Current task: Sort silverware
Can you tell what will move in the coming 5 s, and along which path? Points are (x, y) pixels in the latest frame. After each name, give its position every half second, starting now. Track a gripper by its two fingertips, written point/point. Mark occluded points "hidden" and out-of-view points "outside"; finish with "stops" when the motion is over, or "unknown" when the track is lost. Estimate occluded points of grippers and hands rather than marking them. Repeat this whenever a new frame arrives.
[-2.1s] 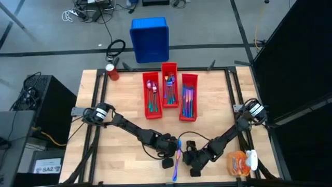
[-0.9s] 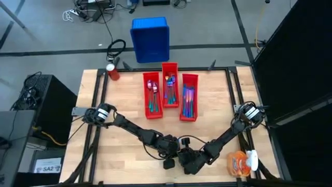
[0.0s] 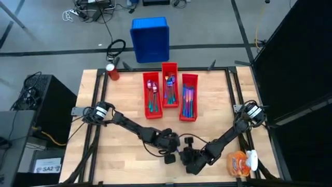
iridescent knife: (179, 153) (177, 150) (174, 151) (170, 152) (169, 152) (168, 151) (168, 153) (169, 155) (168, 154) (166, 152) (164, 149)
left gripper: (178, 140)/(178, 148) (174, 145)/(175, 152) (174, 145)/(175, 150) (173, 145)/(175, 149) (172, 145)/(174, 149) (171, 144)/(173, 149) (173, 145)/(174, 149) stops

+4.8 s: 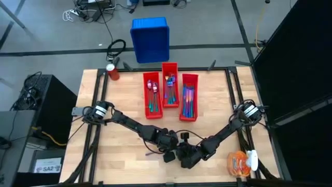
iridescent knife: (164, 149) (165, 149) (175, 155) (182, 144) (182, 139) (182, 138) (183, 136) (183, 133) (185, 125) (189, 110) (189, 94)
left gripper: (174, 145)/(175, 147) (175, 145)/(175, 147) (184, 155)/(184, 156) (187, 143)/(187, 144) (185, 136)/(185, 137) (186, 135)/(186, 136) (185, 133)/(186, 136) (183, 131)/(186, 136) (179, 127)/(182, 133) (170, 127)/(173, 132) (168, 126)/(171, 130)
right gripper: (175, 148)/(176, 154) (186, 149)/(187, 151) (190, 155)/(190, 158) (185, 139)/(185, 148) (182, 131)/(182, 140) (183, 134)/(182, 138) (183, 135)/(183, 136) (183, 133)/(183, 134) (184, 125)/(184, 127) (188, 112)/(188, 113) (187, 96)/(187, 97)

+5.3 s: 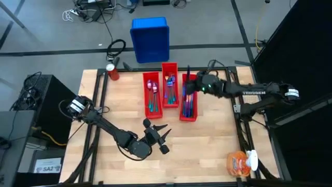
iridescent knife: (188, 85) (189, 92) (187, 96) stops
left gripper: (168, 125)/(172, 129) (170, 124)/(173, 128) (170, 124)/(173, 129) (170, 124)/(173, 129) (171, 125)/(174, 129) (170, 125)/(173, 129) (175, 133)/(176, 138) (164, 129)/(165, 132) (148, 122)/(148, 123) (131, 113)/(131, 114) (132, 115)/(132, 116)
right gripper: (185, 86)/(185, 88) (187, 92)/(188, 92) (187, 94)/(188, 95) (187, 95)/(190, 97) (186, 93)/(191, 96) (187, 94)/(193, 99) (184, 114)/(185, 118) (195, 114)/(195, 117) (210, 109)/(210, 111) (214, 105)/(214, 106) (207, 106)/(207, 107)

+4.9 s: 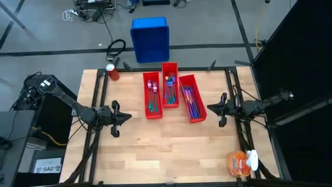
left gripper: (132, 115)/(132, 116) (133, 116)/(133, 117) (134, 110)/(134, 111) (134, 95)/(134, 96) (132, 96)/(132, 97) (126, 98)/(126, 99) (130, 101)/(130, 102) stops

